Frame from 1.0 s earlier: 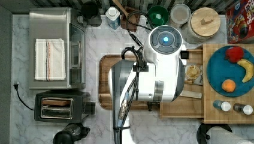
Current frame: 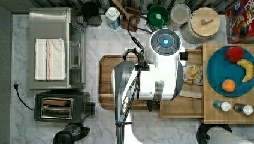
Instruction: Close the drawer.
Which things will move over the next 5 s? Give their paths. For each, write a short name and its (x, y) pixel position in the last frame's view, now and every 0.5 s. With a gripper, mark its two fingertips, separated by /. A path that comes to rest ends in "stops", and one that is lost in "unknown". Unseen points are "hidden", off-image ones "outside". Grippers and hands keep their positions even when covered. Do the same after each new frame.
wooden drawer with black handle: (181, 83) (181, 83) (181, 83) (181, 83) (181, 83) (185, 83) (196, 83) (209, 83) (217, 83) stops
gripper: (155, 71)/(148, 64) (149, 77)/(133, 67) (136, 77)/(124, 76) (134, 71)/(130, 72) (140, 76)/(137, 76) (151, 80)/(148, 80) (163, 80)/(160, 80) (186, 80)/(183, 80) (192, 80)/(189, 80) stops

